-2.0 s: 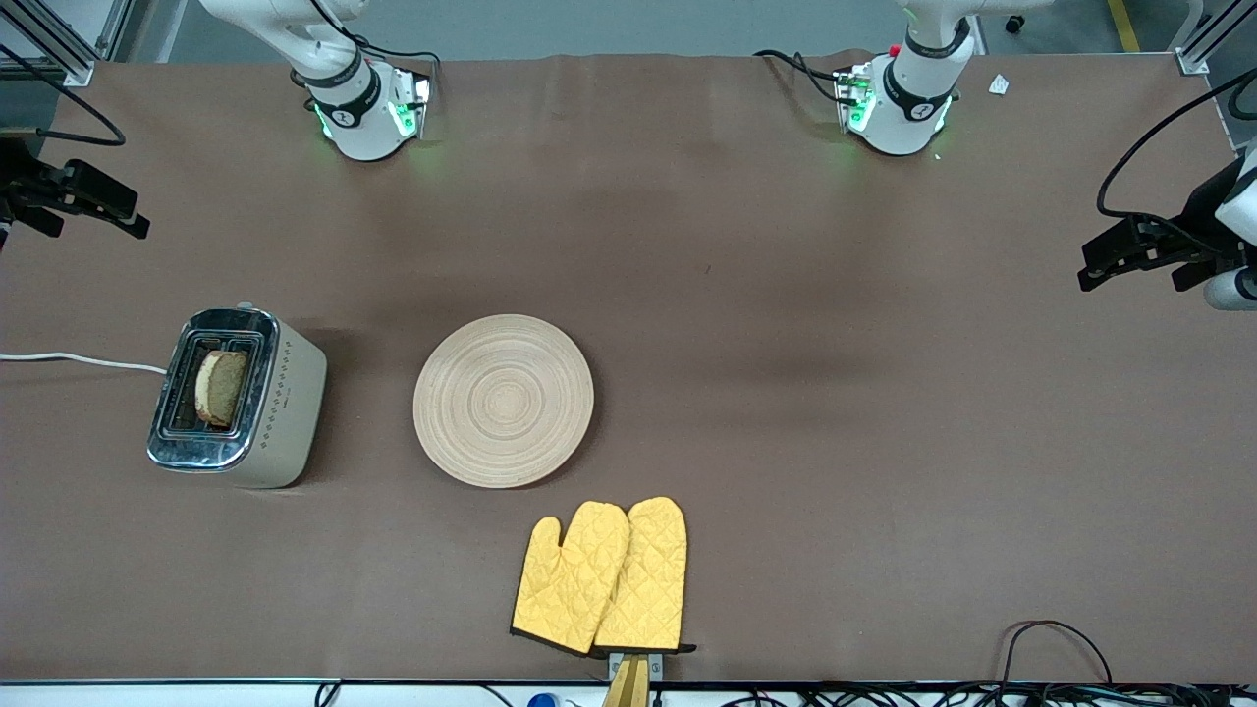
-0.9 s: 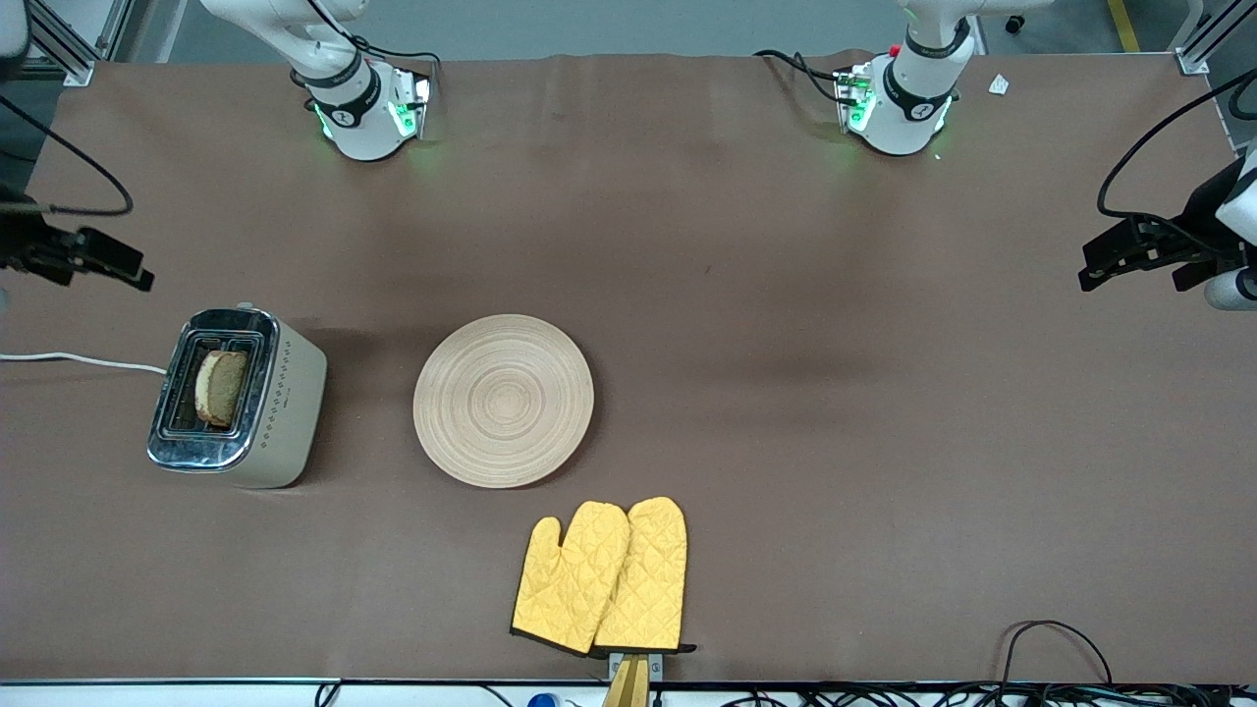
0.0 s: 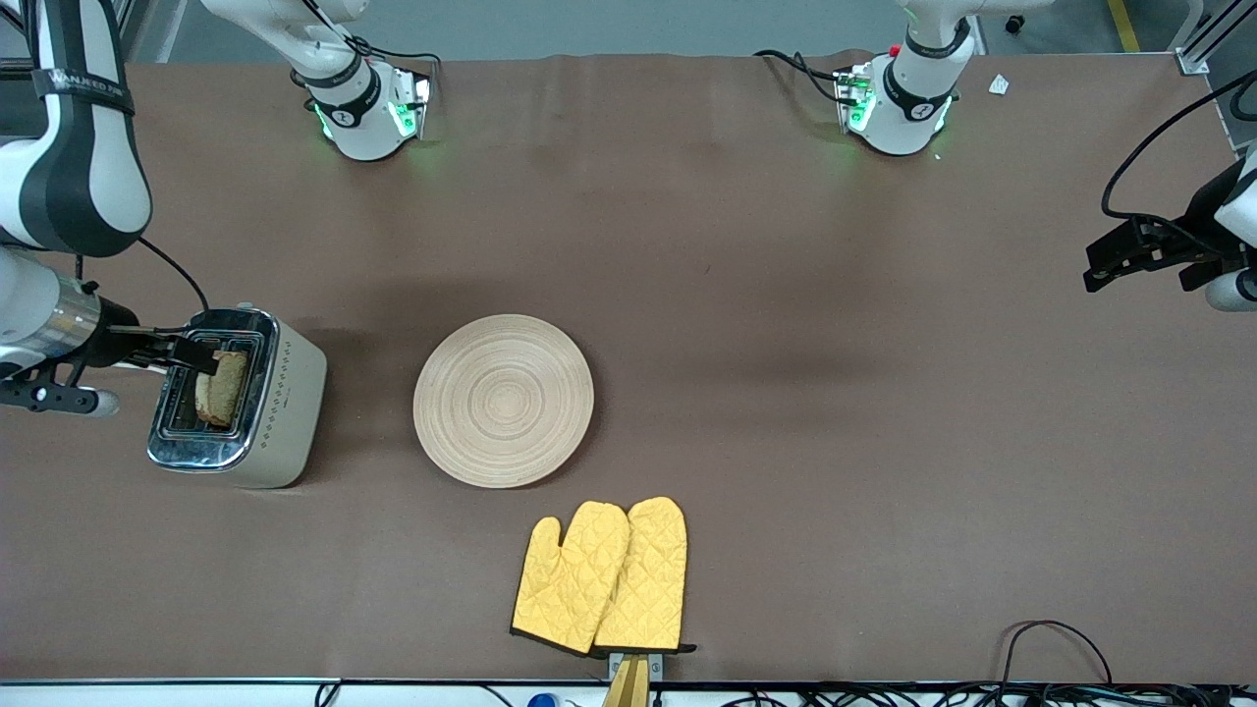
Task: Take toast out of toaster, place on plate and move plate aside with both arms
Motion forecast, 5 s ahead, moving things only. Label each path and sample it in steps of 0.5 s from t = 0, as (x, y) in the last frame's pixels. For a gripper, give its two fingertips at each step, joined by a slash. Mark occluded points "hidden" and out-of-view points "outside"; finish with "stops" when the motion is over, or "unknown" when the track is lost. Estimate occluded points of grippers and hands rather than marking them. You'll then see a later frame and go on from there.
slice of toast: (226, 389) (226, 389) (228, 389) (208, 374) (214, 350) (371, 368) (470, 376) (476, 380) (482, 385) stops
robot's left gripper: (1091, 284)/(1179, 283) (1091, 284)/(1179, 283) (1091, 284)/(1179, 283) (1091, 284)/(1179, 283) (1091, 284)/(1179, 283) (1091, 284)/(1179, 283) (1092, 284)/(1180, 283) (1092, 284)/(1180, 283) (1068, 292)/(1154, 293) (908, 307)/(980, 317) (772, 380)/(821, 378)
robot's right gripper: (150, 361)/(211, 368) (178, 372)/(233, 378) (208, 378)/(228, 380) (197, 368)/(203, 369) (181, 332)/(189, 332) (359, 351)/(365, 352) (457, 359)/(462, 359) (491, 367)/(496, 368) (471, 372)/(476, 373) (455, 371)/(460, 371) (449, 375)/(453, 375)

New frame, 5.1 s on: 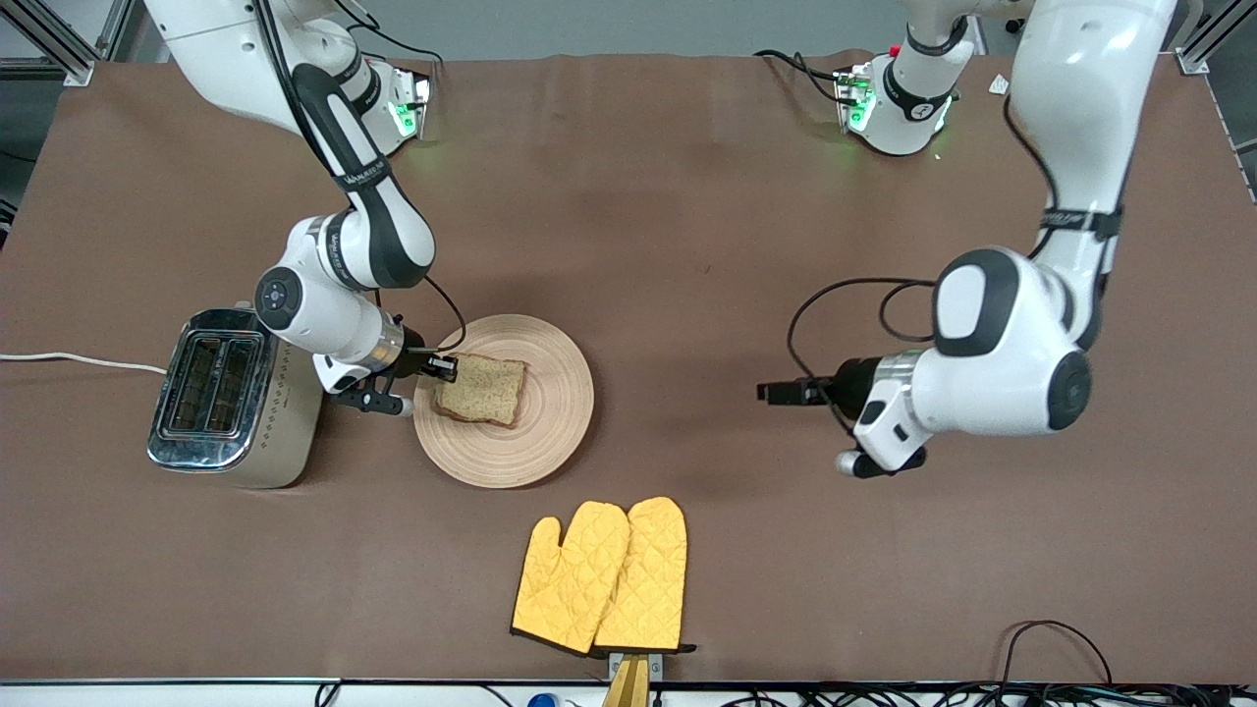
slice of toast: (479, 391) (481, 393) (481, 393) (481, 393) (481, 393) (481, 393) (487, 403) (514, 423) (602, 443) (752, 442) (861, 429)
round wooden plate: (503, 401) (503, 401) (503, 401) (503, 401) (503, 401) (503, 401) (507, 411) (534, 431) (625, 451) (780, 452) (892, 438)
robot's left gripper: (761, 391)/(808, 386) (649, 431)/(685, 416) (589, 419)/(626, 407) (572, 407)/(606, 400) (555, 393)/(588, 395) (559, 393)/(581, 398) (565, 398)/(570, 399) (595, 431)/(600, 432) (684, 456)/(688, 457) (875, 461)/(876, 462) (968, 442)/(969, 443)
robot's right gripper: (449, 375)/(452, 376) (432, 377)/(451, 381) (397, 368)/(441, 377) (296, 361)/(351, 366) (170, 309)/(235, 313) (53, 253)/(131, 254) (26, 247)/(110, 249) (12, 264)/(99, 267) (20, 259)/(106, 262) (8, 258)/(95, 262) (24, 260)/(110, 262)

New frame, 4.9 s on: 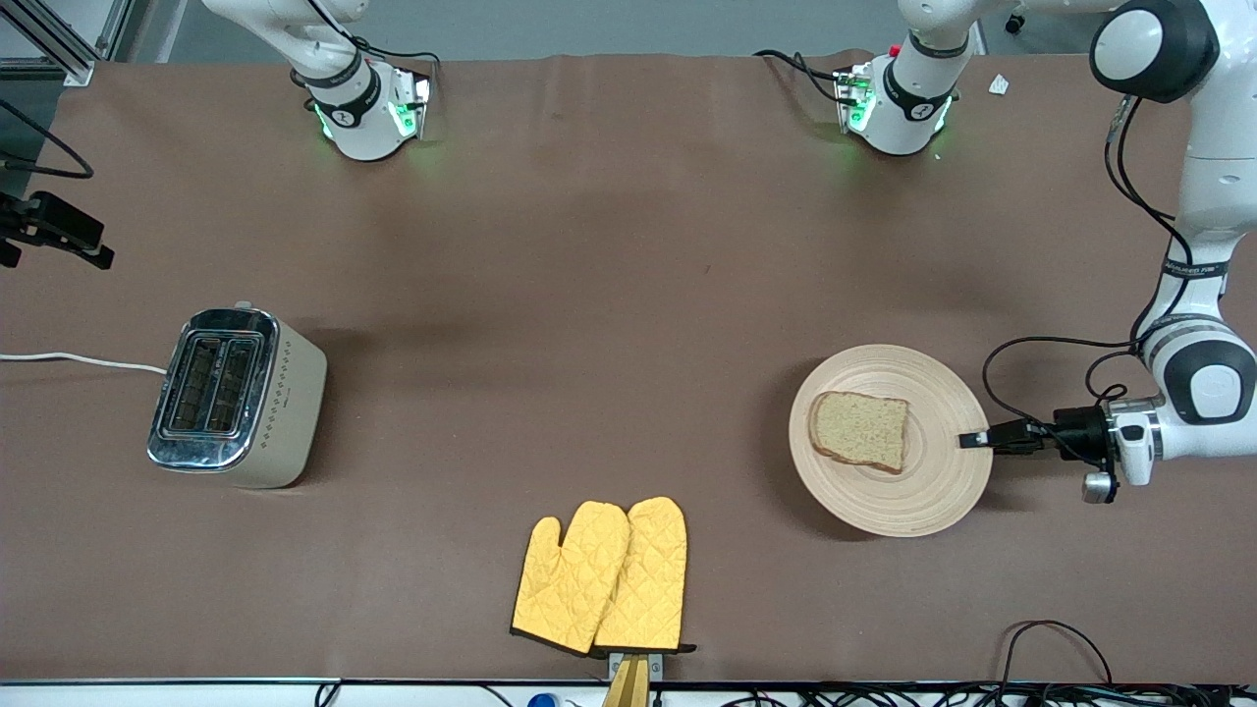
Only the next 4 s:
robot's left gripper: (961, 444)/(962, 445) (974, 431)/(975, 432) (982, 427)/(984, 432) (1067, 419)/(1092, 435) (1065, 408)/(1126, 424) (1057, 331)/(1136, 339) (1072, 308)/(1156, 314) (1065, 306)/(1149, 314) (1050, 284)/(1136, 290)

